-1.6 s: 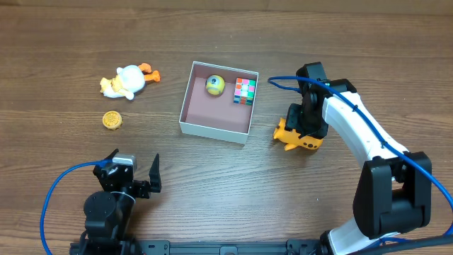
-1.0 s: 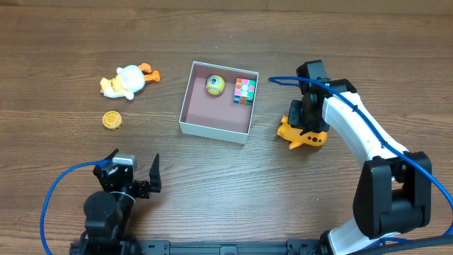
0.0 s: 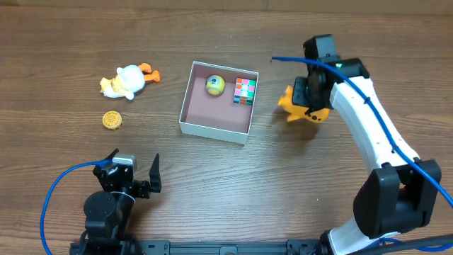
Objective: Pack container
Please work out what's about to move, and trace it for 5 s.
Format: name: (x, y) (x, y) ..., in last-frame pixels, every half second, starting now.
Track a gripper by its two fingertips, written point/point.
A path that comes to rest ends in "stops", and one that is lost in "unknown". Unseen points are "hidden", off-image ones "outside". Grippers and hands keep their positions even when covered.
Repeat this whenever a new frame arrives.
orange toy animal: (304, 107) (268, 106) (232, 105) (222, 110) (226, 111) (224, 116) stops
robot's left gripper: (120, 151)/(157, 155) (120, 151)/(157, 155) (120, 151)/(157, 155) (120, 151)/(157, 155) (120, 151)/(157, 155) (120, 151)/(157, 155) (120, 151)/(157, 155) (120, 151)/(157, 155) (120, 151)/(157, 155) (121, 154)/(157, 157) (93, 142)/(137, 140)
robot's right gripper: (307, 100)/(307, 100) (278, 75)/(278, 75) (243, 89)/(243, 89) (223, 103)/(223, 103) (231, 102)/(231, 102) (232, 109)/(236, 109) (224, 109)/(243, 107) (213, 89)/(236, 83) (303, 58)/(338, 70) stops

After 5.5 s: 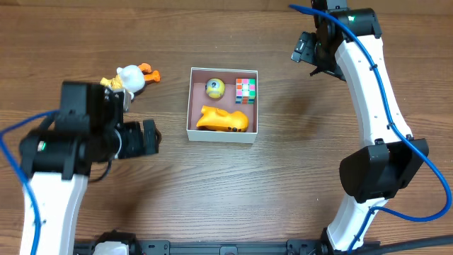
small yellow disc: hidden hidden (112, 120) (112, 120) (113, 120) (115, 120) (117, 120) (117, 120) (118, 121) (114, 107) hidden
robot's left gripper: (122, 144)/(159, 137) (96, 132)/(132, 121) (84, 125)/(116, 110) (95, 130)/(126, 117) (102, 124)/(131, 114) (109, 130)/(130, 122) (109, 130)/(130, 123) (107, 123)/(131, 114) (111, 126)/(127, 120) (110, 120)/(125, 114) (114, 77)/(130, 71)

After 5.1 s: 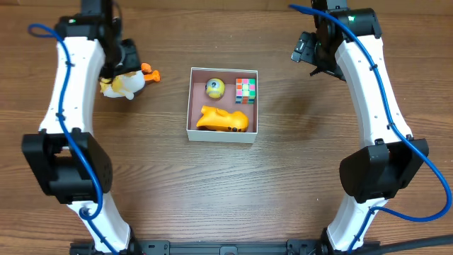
robot's left gripper: (123, 72)/(139, 67) (190, 64)/(207, 64) (199, 72)/(215, 72) (198, 88)/(213, 89) (205, 88)/(220, 88) (202, 91)/(218, 92) (193, 90)/(208, 90) (192, 93)/(207, 94) (197, 93)/(211, 93) (196, 94)/(216, 94) (194, 96)/(215, 96)

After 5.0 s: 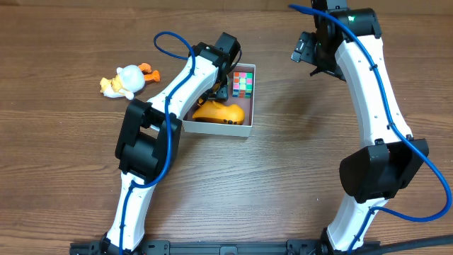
robot's left gripper: (194, 96)/(216, 96) (194, 95)/(211, 96) (192, 90)/(206, 91) (195, 95)/(205, 95) (199, 99)/(202, 99) (200, 94)/(204, 94) (195, 92)/(197, 92) (197, 87)/(200, 87) (189, 86)/(205, 87) (191, 75)/(206, 75) (167, 51)/(187, 50)

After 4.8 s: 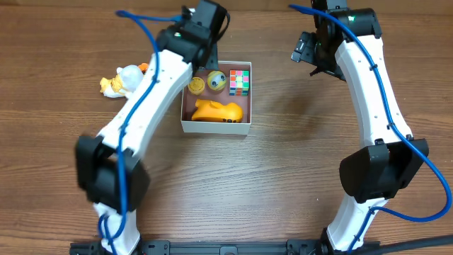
white plush duck: (130, 81) (130, 81) (130, 81) (130, 81) (130, 83) (131, 90) (135, 77) (167, 69) (214, 76) (217, 76) (223, 86)
robot's left gripper: (186, 57)/(203, 56) (113, 61)/(137, 57) (116, 72)/(138, 70) (119, 67)/(145, 65) (126, 78)/(145, 77) (134, 82)/(136, 82) (139, 74)/(141, 74) (163, 52)/(166, 52) (219, 64)/(222, 65) (222, 66)/(224, 67) (229, 78)/(231, 79)

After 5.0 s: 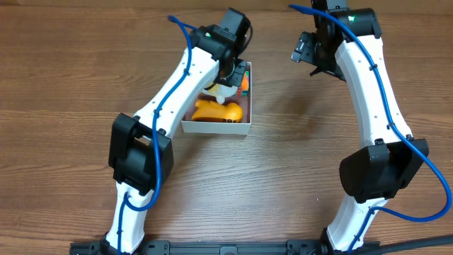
orange toy animal: (217, 111) (217, 114) (215, 121) (212, 127) stops
white box with pink interior: (217, 96) (216, 99) (214, 104) (212, 109) stops
multicoloured puzzle cube: (239, 83) hidden hidden hidden hidden hidden hidden (234, 92) stops
white plush duck: (223, 86) (225, 102) (222, 107) (219, 111) stops
robot's left gripper: (229, 78)/(231, 79) (234, 93)/(236, 94) (229, 101)/(231, 101) (216, 106)/(235, 111) (215, 107)/(235, 113) (218, 99)/(238, 105) (221, 89)/(242, 94) (197, 59)/(223, 62) (145, 61)/(185, 58) (145, 61)/(184, 58) (118, 22)/(165, 9)

